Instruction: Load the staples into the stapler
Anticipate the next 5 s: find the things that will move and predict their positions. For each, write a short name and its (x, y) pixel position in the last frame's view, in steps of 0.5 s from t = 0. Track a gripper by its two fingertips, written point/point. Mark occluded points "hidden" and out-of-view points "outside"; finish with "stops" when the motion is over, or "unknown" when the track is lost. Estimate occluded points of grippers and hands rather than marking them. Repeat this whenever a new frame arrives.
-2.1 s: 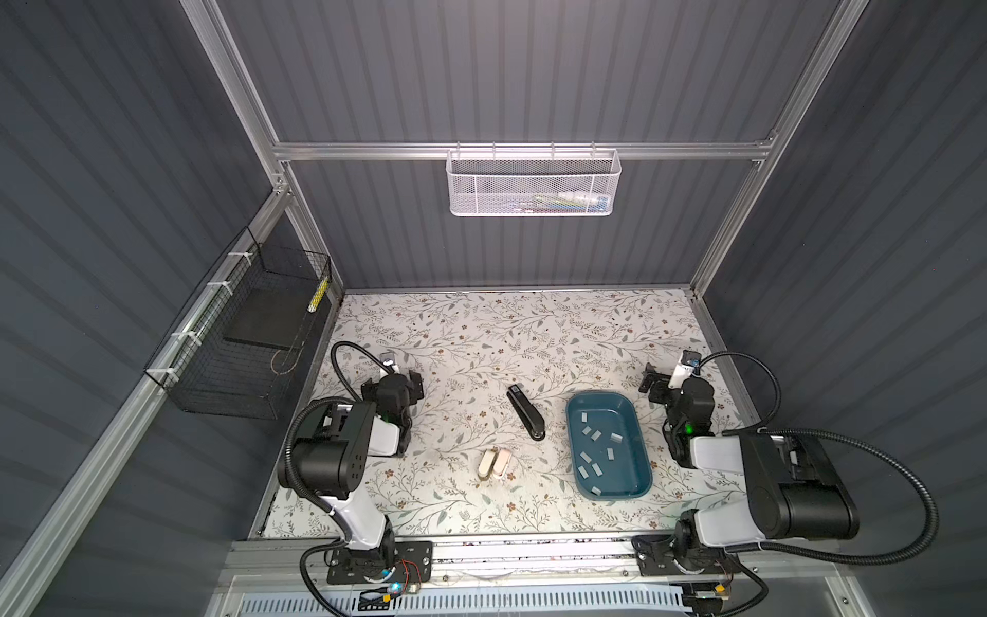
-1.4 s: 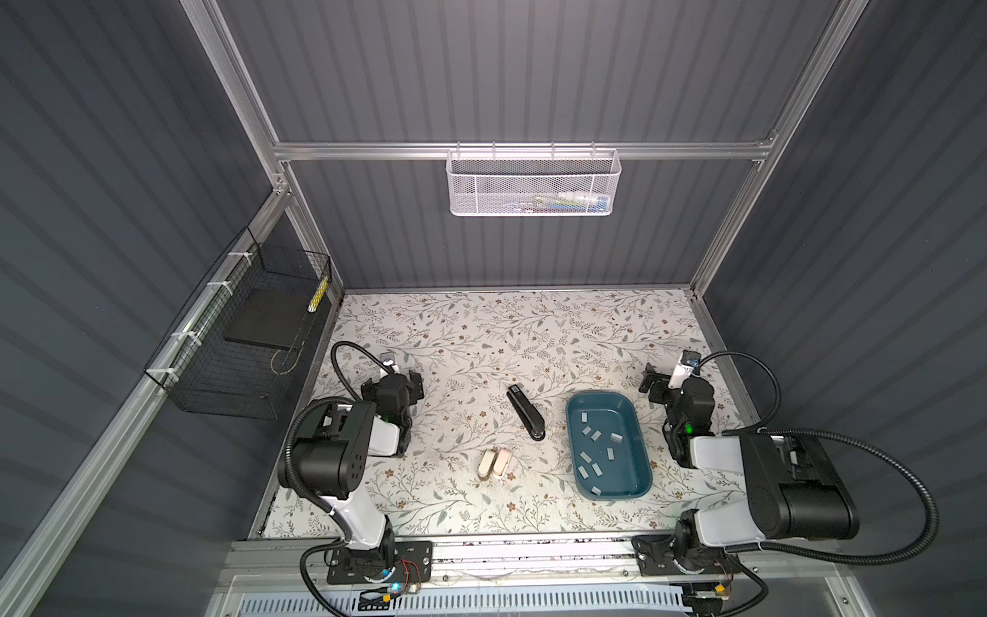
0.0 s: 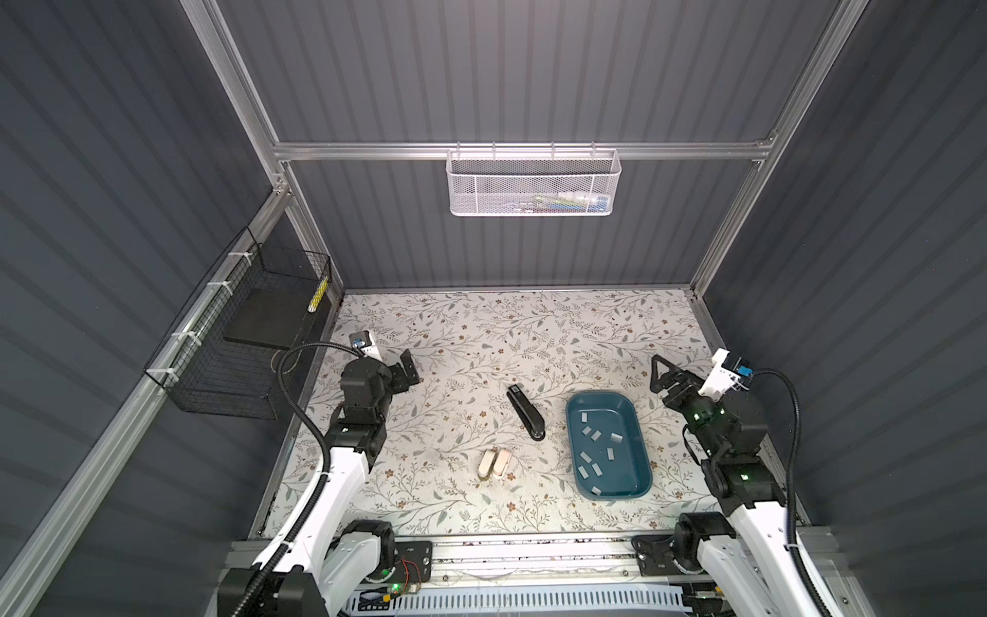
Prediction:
black stapler: (526, 412) (526, 412) (526, 412) (526, 412) (526, 412) (526, 412) (524, 413) (520, 410) (503, 389) (465, 372) (479, 382)
robot's left gripper: (368, 362)/(409, 352) (370, 309)/(413, 303) (453, 316)/(468, 345) (506, 361)/(499, 388) (531, 395)/(516, 414) (544, 410)/(526, 429) (542, 418)/(528, 431) (539, 420)/(532, 427) (522, 374)/(519, 385) (487, 353)/(491, 364) (496, 355)/(500, 367)
robot's right gripper: (654, 357)/(683, 372) (654, 380)/(686, 397) (652, 387)/(683, 406) (650, 388)/(680, 407) (649, 389)/(679, 408) (648, 389)/(679, 408) (648, 388)/(679, 408) (648, 388)/(679, 408) (648, 388)/(679, 408) (647, 388)/(678, 407) (614, 378)/(643, 386)

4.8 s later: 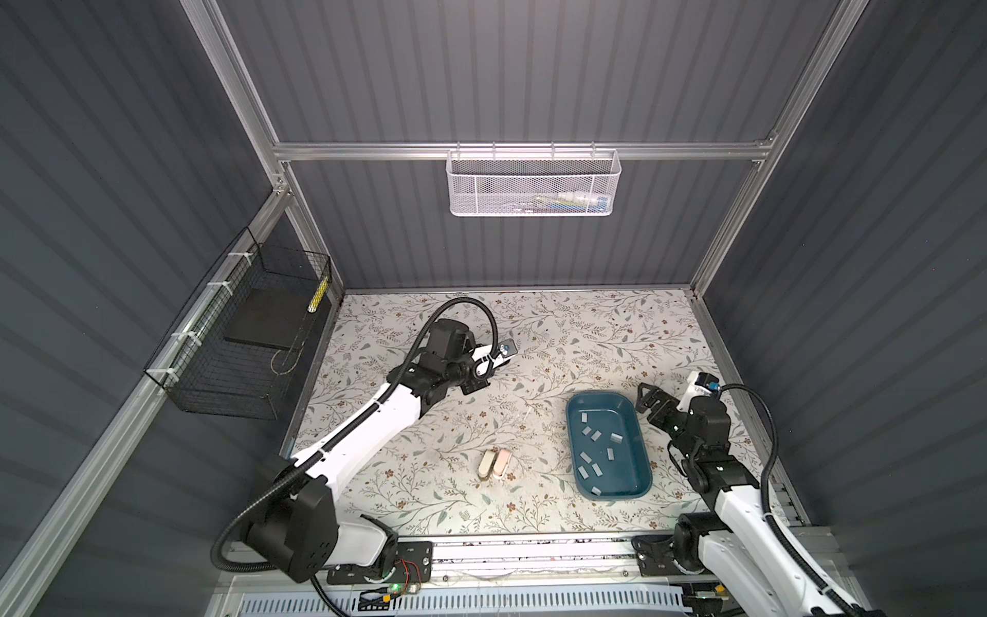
black stapler: (470, 378) (491, 388) (507, 396) (507, 393) (506, 390) (503, 388) (502, 381) (508, 376) (511, 377) (498, 387) (502, 400)
robot's left gripper: (492, 354)/(496, 366) (508, 368)/(510, 381) (523, 389)/(522, 402) (519, 383)/(519, 396) (519, 382)/(519, 395) (514, 378)/(515, 391) (510, 372)/(511, 385) (507, 371)/(509, 384) (500, 371)/(502, 384) (503, 374)/(504, 387) (520, 405)/(519, 418)
robot's right gripper: (640, 386)/(670, 403) (578, 384)/(602, 385) (537, 385)/(554, 383) (532, 386)/(544, 385) (524, 385)/(533, 384) (524, 381)/(526, 381) (521, 375)/(523, 375) (522, 373)/(524, 373) (532, 371)/(536, 371) (547, 374)/(564, 373) (549, 419)/(560, 402)

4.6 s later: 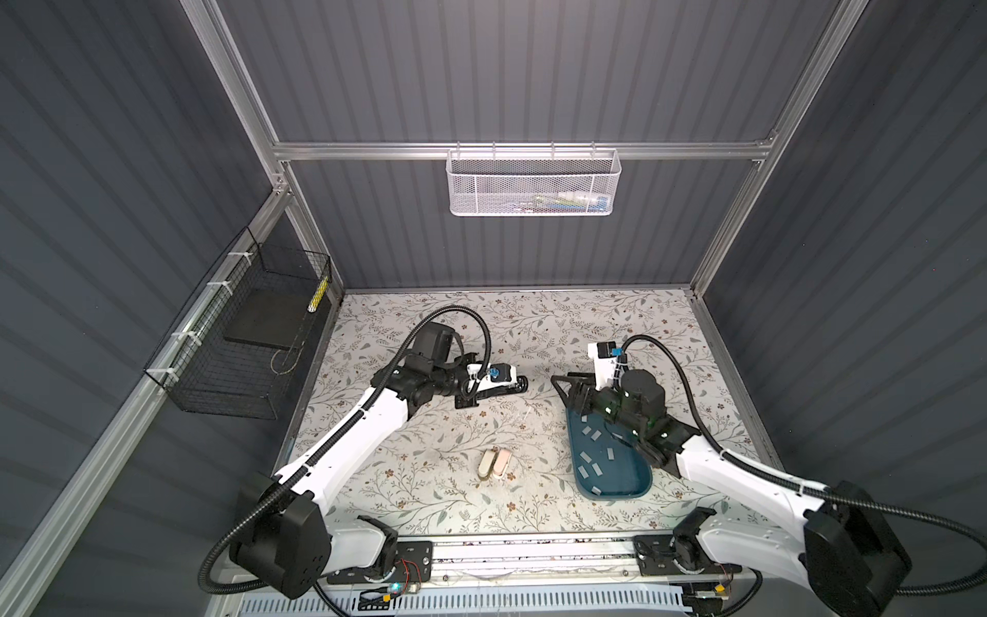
black stapler: (495, 389) (504, 402) (513, 416) (514, 416) (511, 415) (509, 414) (508, 413) (507, 412) (511, 412) stops
robot's left gripper: (505, 378)/(505, 391) (523, 410)/(520, 422) (524, 413)/(521, 425) (516, 407)/(513, 420) (510, 398)/(508, 412) (504, 392)/(503, 406) (496, 386)/(495, 400) (485, 382)/(484, 397) (477, 374)/(476, 389) (473, 360)/(475, 380) (425, 307)/(454, 338)
robot's right gripper: (551, 379)/(566, 376) (547, 422)/(558, 404) (527, 424)/(535, 408) (519, 419)/(524, 408) (520, 421)/(524, 410) (517, 421)/(522, 410) (515, 421)/(518, 414) (530, 427)/(532, 419) (541, 432)/(543, 425) (551, 437)/(553, 430) (548, 429)/(550, 423)

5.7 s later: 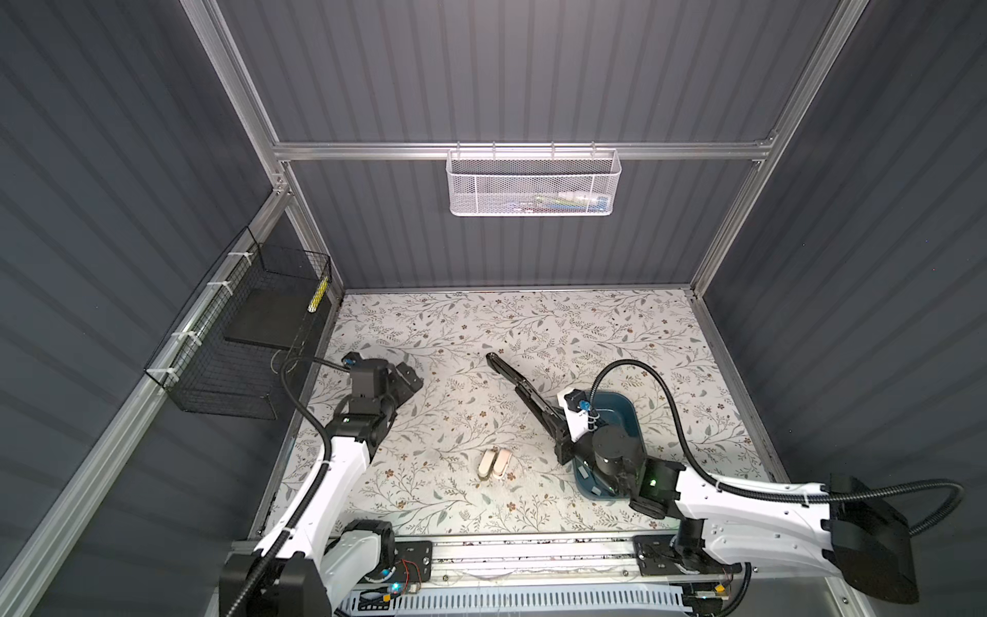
robot's left gripper: (381, 396)/(411, 370) (385, 395)/(415, 371) (392, 393)/(421, 370) (396, 396)/(425, 374) (397, 395)/(426, 374) (396, 394)/(426, 373) (393, 387)/(423, 366) (394, 379)/(426, 364) (376, 290)/(419, 285) (461, 330)/(473, 361) (491, 427)/(473, 450)
robot's right gripper: (544, 412)/(549, 408) (539, 403)/(546, 401) (528, 418)/(535, 416) (522, 428)/(528, 426) (527, 426)/(534, 425) (526, 423)/(542, 422) (519, 416)/(545, 412) (551, 407)/(591, 396) (577, 414)/(615, 403) (605, 411)/(645, 407) (602, 414)/(643, 410)

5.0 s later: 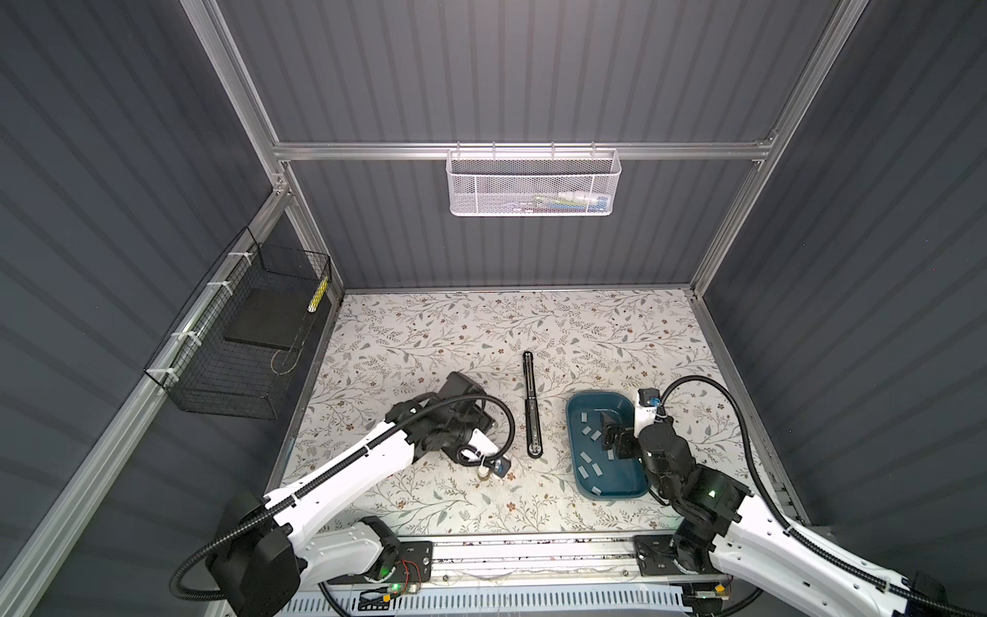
robot's left gripper: (490, 422)/(474, 446) (512, 456)/(490, 468) (514, 449)/(492, 459) (516, 452)/(493, 461) (518, 457)/(495, 465) (513, 464)/(493, 470) (507, 468)/(493, 472) (521, 457)/(512, 462) (552, 395)/(550, 404) (534, 393)/(539, 402) (523, 399)/(529, 408)
robot's right gripper: (602, 414)/(643, 410) (602, 413)/(643, 409) (603, 413)/(644, 409) (602, 413)/(643, 409) (602, 413)/(643, 409) (602, 413)/(643, 409) (602, 413)/(643, 409) (607, 407)/(648, 407) (625, 399)/(660, 407) (606, 410)/(637, 413) (581, 406)/(603, 407)

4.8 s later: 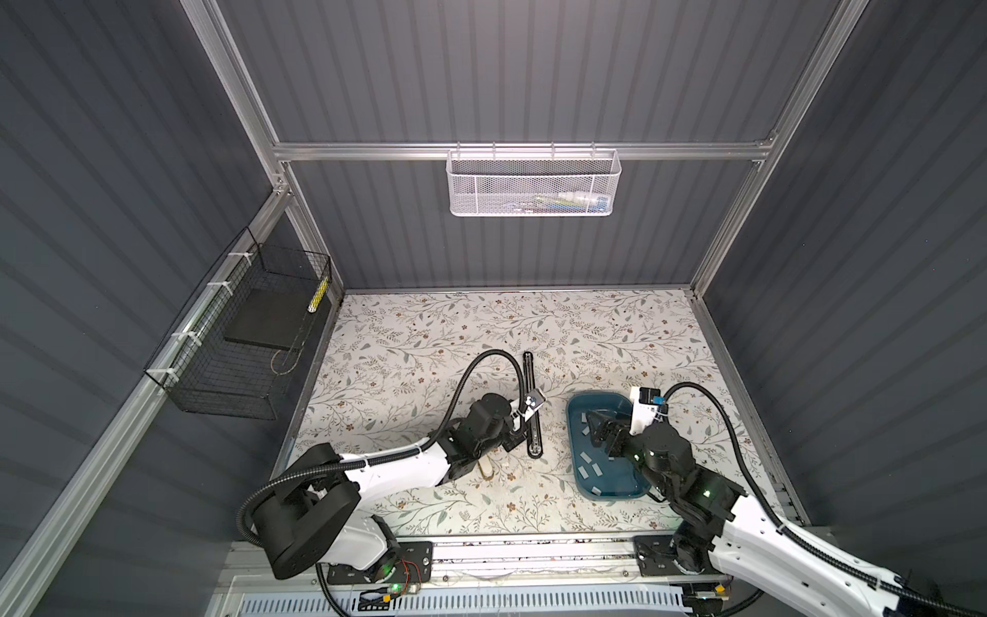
robot's left gripper: (524, 404)/(530, 412) (535, 407)/(540, 416) (543, 416)/(548, 426) (544, 415)/(548, 425) (539, 413)/(544, 423) (539, 413)/(544, 423) (536, 416)/(541, 425) (533, 410)/(539, 419) (534, 412)/(539, 422) stops
robot's right gripper: (588, 412)/(616, 413) (568, 407)/(583, 406) (553, 411)/(566, 408) (544, 409)/(558, 406) (543, 408)/(557, 404) (547, 405)/(563, 402) (546, 407)/(563, 402) (554, 402)/(571, 398) (547, 417)/(558, 412) (540, 412)/(545, 410) (536, 409)/(544, 406)

